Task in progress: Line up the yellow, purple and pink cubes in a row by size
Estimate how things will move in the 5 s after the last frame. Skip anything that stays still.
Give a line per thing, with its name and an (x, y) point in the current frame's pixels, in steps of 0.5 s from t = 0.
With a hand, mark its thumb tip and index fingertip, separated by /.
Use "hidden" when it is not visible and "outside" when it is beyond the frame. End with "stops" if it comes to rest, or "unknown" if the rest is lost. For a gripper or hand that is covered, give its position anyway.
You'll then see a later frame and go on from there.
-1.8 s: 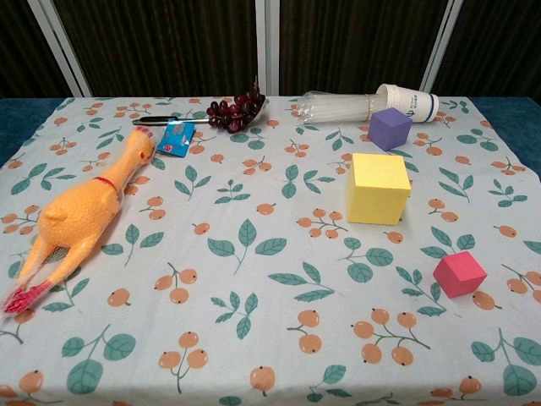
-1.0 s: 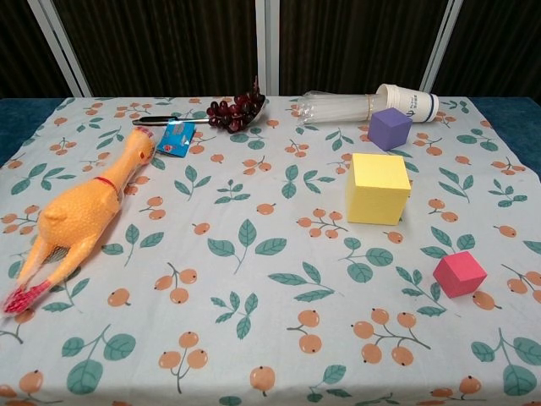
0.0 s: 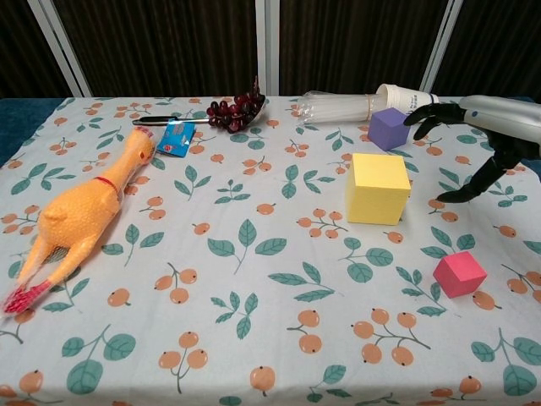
yellow cube: (378, 188) (378, 188) (374, 185) (321, 174) (267, 169) (252, 177) (252, 182) stops
five-fingered robot hand: (438, 199)/(415, 139) (405, 205)/(389, 152) (389, 201)/(379, 155) (334, 187)/(326, 144) (279, 181)/(273, 140) (265, 191)/(259, 139) (327, 158)/(313, 97) (394, 120)/(376, 69) (402, 126)/(382, 85) (391, 138)/(375, 104) (391, 139)/(379, 111)

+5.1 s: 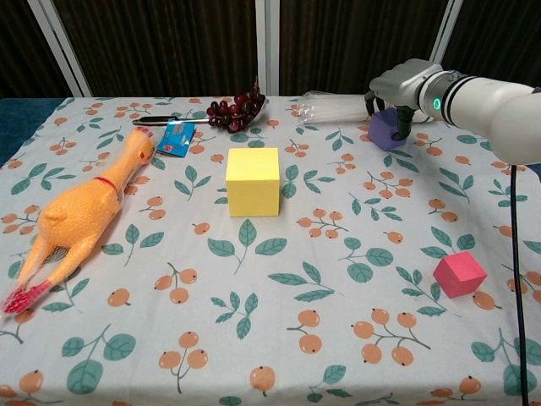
purple cube: (390, 129) (386, 127) (372, 137) (363, 156) (337, 167) (321, 173) (309, 182) (307, 184) (307, 184) (306, 185) (299, 187)
five-fingered robot hand: (392, 138)/(380, 112) (389, 134)/(381, 109) (377, 145)/(370, 117) (367, 163)/(363, 133) (337, 174)/(335, 144) (320, 181)/(321, 151) (312, 188)/(313, 158) (338, 161)/(331, 114) (345, 161)/(335, 104) (329, 177)/(322, 118) (318, 178)/(306, 119)

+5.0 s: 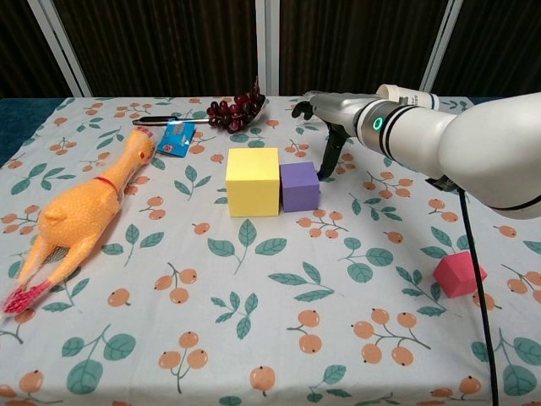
yellow cube: (253, 182) (252, 182) (244, 183) (240, 183) stops
purple cube: (299, 187) (297, 188) (289, 190) (284, 191) stops
pink cube: (460, 274) (460, 274) (460, 274) (460, 274) (460, 274) (460, 274) (460, 274) (454, 263) (401, 211) (347, 179) (327, 183)
five-fingered robot hand: (318, 178)/(306, 119) (316, 184)/(305, 124) (307, 188)/(296, 127) (318, 183)/(305, 120) (399, 199)/(364, 142) (465, 259)/(418, 205) (476, 290)/(437, 247) (463, 275)/(438, 245) (405, 222)/(391, 195) (349, 189)/(340, 163) (327, 192)/(321, 167)

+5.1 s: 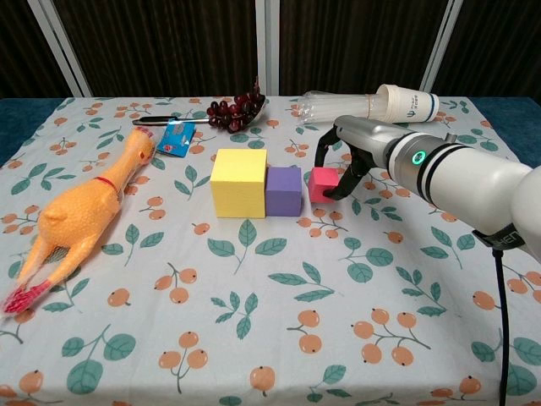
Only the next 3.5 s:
pink cube: (324, 184) (319, 189) (315, 192) (314, 194) (314, 194) (309, 195) stops
five-fingered robot hand: (324, 194)/(318, 169) (320, 198)/(313, 174) (316, 201)/(309, 177) (326, 193)/(314, 160) (341, 180)/(329, 141) (322, 190)/(309, 150) (328, 189)/(314, 146) (459, 131)/(438, 67)

